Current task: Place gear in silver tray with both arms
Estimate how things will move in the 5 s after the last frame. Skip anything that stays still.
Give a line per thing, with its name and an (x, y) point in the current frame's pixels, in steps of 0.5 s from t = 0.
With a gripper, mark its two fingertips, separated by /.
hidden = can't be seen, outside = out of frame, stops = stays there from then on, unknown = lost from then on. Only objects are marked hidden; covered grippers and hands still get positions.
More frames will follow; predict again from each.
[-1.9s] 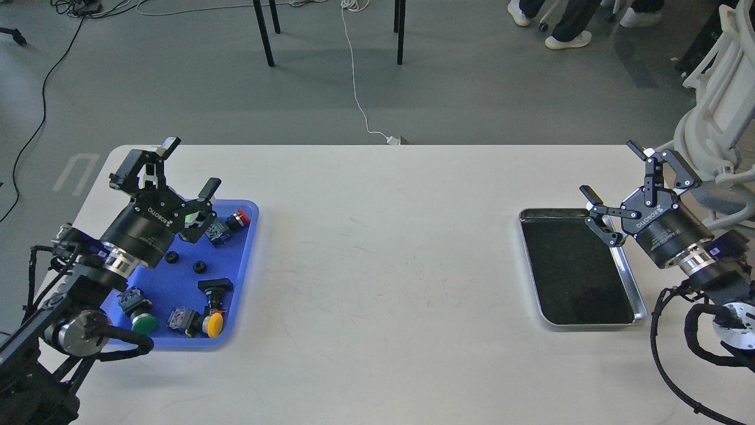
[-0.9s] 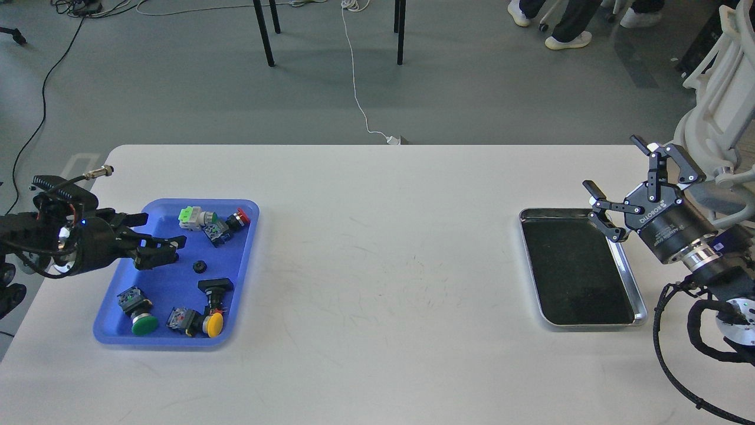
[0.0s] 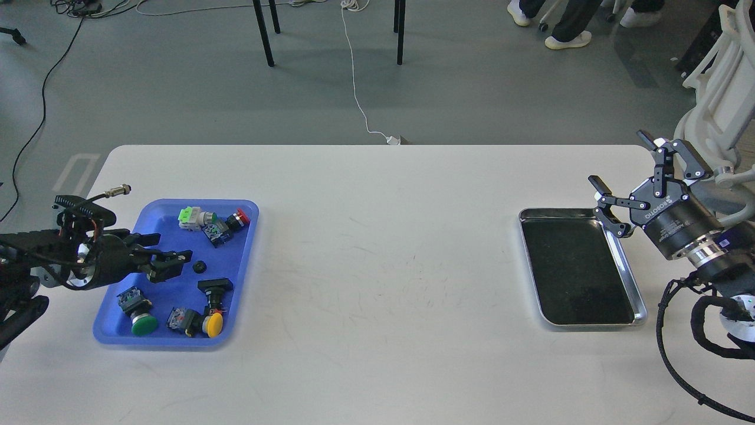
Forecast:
small black gear: hidden (171, 256) (173, 256) (177, 235) (231, 205) (345, 207) hidden hidden hidden hidden hidden
robot's left gripper: (189, 253)/(162, 241) (187, 257)/(163, 246) (181, 260)/(170, 254) (179, 257)/(174, 254) (216, 185)/(211, 182) (359, 207)/(356, 201) (416, 258)/(413, 252) (434, 279)/(432, 272) (417, 281)/(416, 273) (419, 293)/(417, 284) (417, 309)/(409, 277)
robot's right gripper: (639, 133)/(593, 174) (638, 134)/(593, 175) (635, 135)/(591, 176) (636, 133)/(590, 174) (643, 133)/(598, 173) (660, 141)/(613, 180) (663, 154)/(617, 191) (665, 160)/(620, 197) stops

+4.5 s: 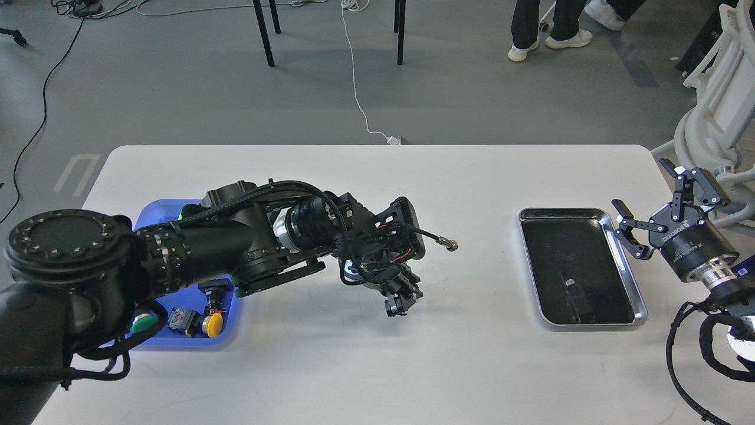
robot's left gripper: (418, 295)/(416, 286) (417, 311)/(408, 275) (483, 279)/(460, 242) (364, 121)/(367, 160) (213, 135)/(247, 172) (194, 132)/(234, 168) stops
robot's right gripper: (662, 161)/(617, 198) (660, 161)/(616, 198) (663, 158)/(618, 195) (638, 147)/(595, 188) (534, 145)/(531, 183) (429, 249)/(456, 230) (431, 312)/(445, 271) (401, 311)/(409, 275) (410, 311)/(415, 283) (407, 305)/(411, 286) (406, 304)/(410, 287)

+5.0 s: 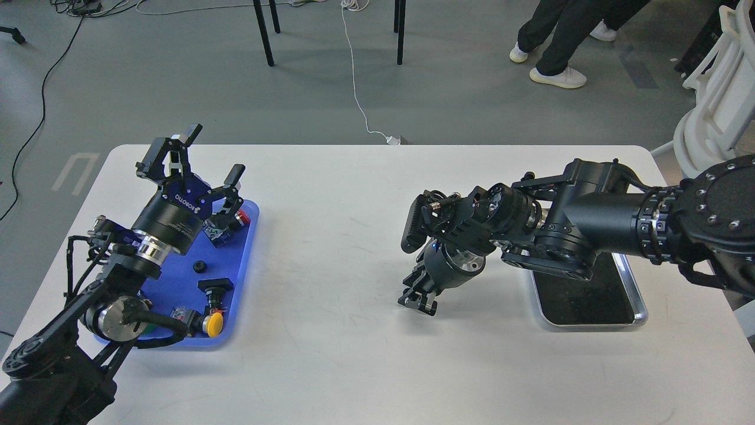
small black gear: (408, 294) (417, 282) (477, 227) (565, 216) (584, 239) (574, 244) hidden (566, 247) stops
robot's left gripper: (197, 128)/(239, 165) (198, 129)/(239, 165) (196, 124)/(238, 161) (201, 122)/(244, 159) (203, 122)/(246, 159) (203, 122)/(245, 159) (203, 122)/(245, 159) (200, 120)/(242, 158) (264, 139)/(262, 165) (253, 236)/(221, 214) (226, 252)/(191, 235)
robot's right gripper: (406, 304)/(410, 288) (406, 299)/(408, 293) (468, 230)/(471, 225) (570, 220)/(574, 215) (580, 240)/(584, 234) (568, 246)/(575, 237) (555, 248)/(580, 220) (493, 137)/(519, 153) (554, 126)/(528, 170) (559, 131)/(532, 175) (562, 128)/(535, 172)

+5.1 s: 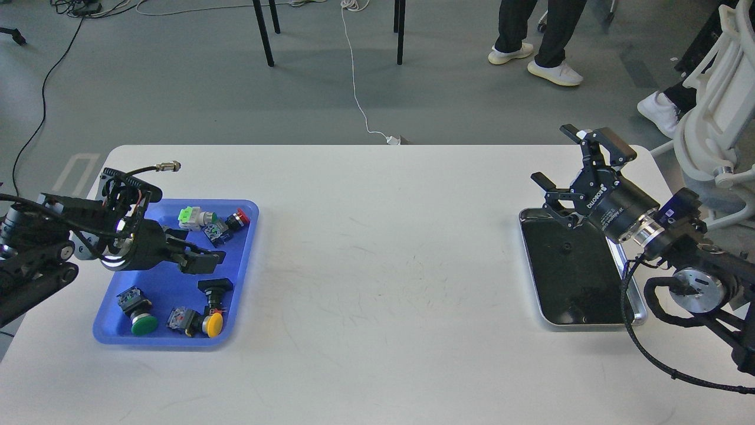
small black gear: hidden hidden hidden hidden (203, 262) (208, 253) (215, 223) (356, 207) hidden hidden hidden
robot's left gripper: (223, 255)/(187, 237) (220, 258)/(189, 243) (225, 266)/(198, 252) (220, 270)/(194, 256) (208, 264)/(199, 260) (207, 259)/(200, 256) (213, 225)/(206, 221) (357, 206)/(352, 199) (436, 264)/(433, 255) (449, 289)/(446, 280) (438, 297)/(435, 287)
robot's right gripper: (563, 128)/(535, 172) (562, 128)/(534, 172) (562, 128)/(534, 172) (560, 128)/(532, 172) (560, 128)/(533, 172) (562, 125)/(533, 169) (566, 123)/(538, 167) (573, 106)/(542, 151) (543, 8)/(510, 62) (508, 17)/(480, 70) (511, 26)/(484, 78)

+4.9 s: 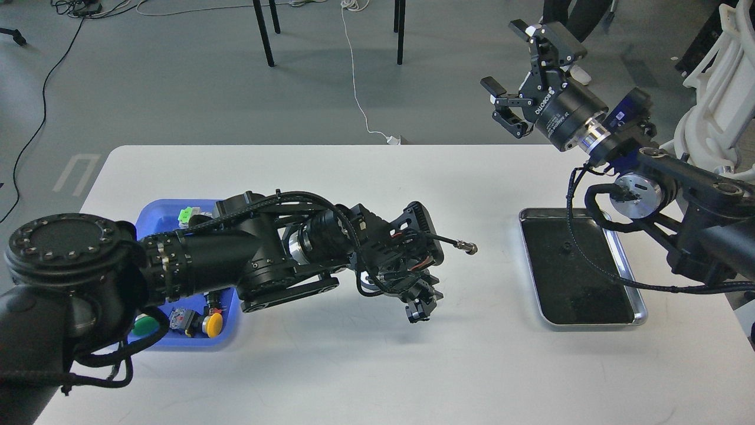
small black gear: hidden hidden hidden hidden hidden (416, 302) (416, 302) (416, 302) (415, 301) (446, 246) (490, 245)
robot's left gripper: (438, 296)/(435, 286) (429, 303)/(426, 292) (434, 321)/(421, 283) (390, 210)/(358, 198) (208, 112)/(234, 154) (176, 126)/(211, 166) (178, 127)/(212, 167) stops
robot's right gripper: (511, 25)/(484, 77) (512, 28)/(485, 80) (525, 27)/(498, 79) (561, 62)/(531, 111) (506, 154)/(503, 194) (426, 277)/(455, 260) (414, 311)/(430, 273) (409, 318)/(417, 290) (413, 309)/(415, 300) (424, 264)/(426, 258) (560, 246)/(564, 240)

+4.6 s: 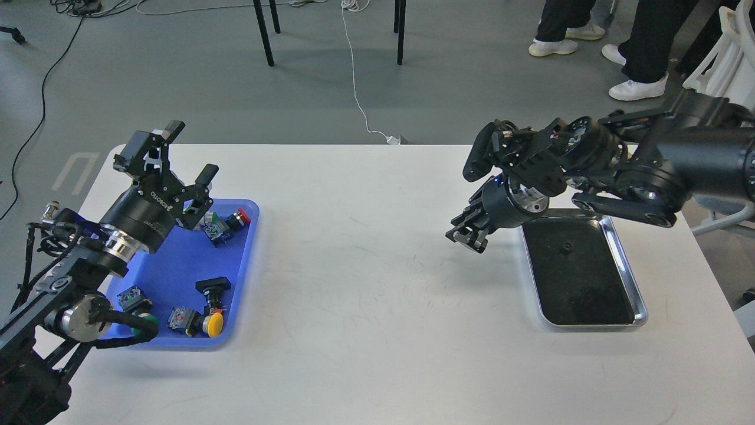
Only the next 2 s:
small black gear: (455, 230) (505, 251) (554, 271) (577, 280) (580, 281)
robot's right gripper: (452, 238)/(455, 232) (577, 262)/(581, 258) (579, 280)/(584, 274) (567, 292)/(591, 265) (497, 156)/(522, 169)

